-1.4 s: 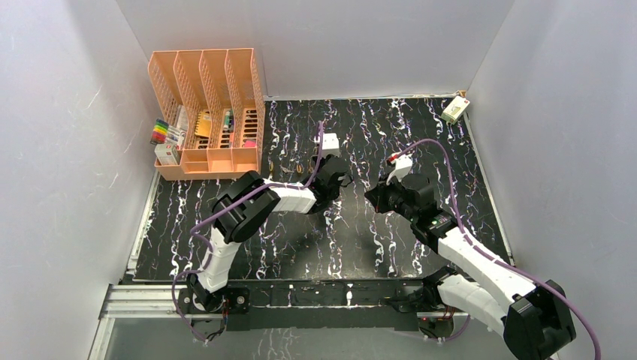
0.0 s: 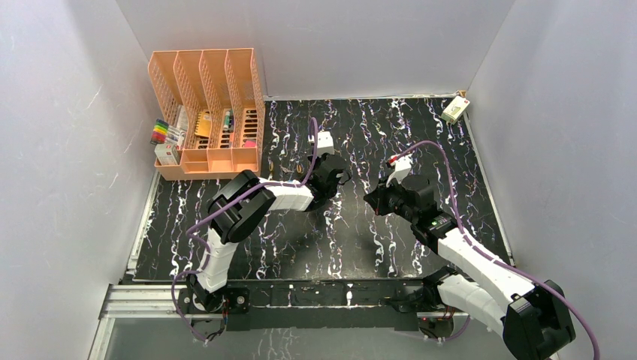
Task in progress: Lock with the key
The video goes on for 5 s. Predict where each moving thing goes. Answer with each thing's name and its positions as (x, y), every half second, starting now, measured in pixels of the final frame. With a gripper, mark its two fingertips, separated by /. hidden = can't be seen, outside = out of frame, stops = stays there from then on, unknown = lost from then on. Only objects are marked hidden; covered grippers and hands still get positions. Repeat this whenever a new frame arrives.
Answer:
robot's left gripper: (322, 156)/(323, 155) (321, 155)/(323, 155) (321, 156)/(323, 155) (313, 157)/(330, 156) (298, 139)/(326, 134) (245, 132)/(274, 126) (230, 132)/(259, 125) stops
robot's right gripper: (365, 196)/(365, 196) (365, 196)/(365, 196) (365, 197)/(365, 197) (365, 198)/(365, 198) (361, 199)/(361, 199) (342, 175)/(342, 175) (336, 167)/(336, 167) (338, 167)/(339, 167) (338, 169)/(342, 169) (348, 142)/(371, 143) (373, 132)/(399, 136)

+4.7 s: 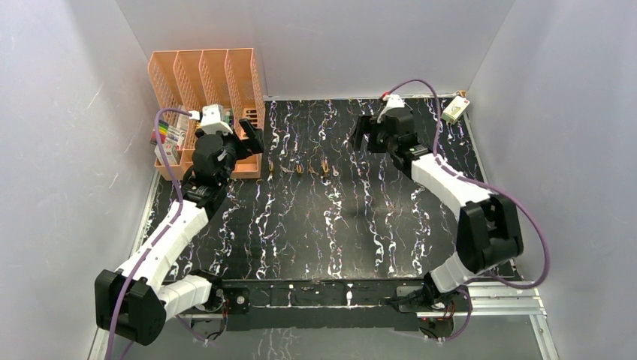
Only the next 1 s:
robot's right gripper: (350, 139)/(374, 140) (375, 132)/(401, 136) (379, 136)/(407, 136)

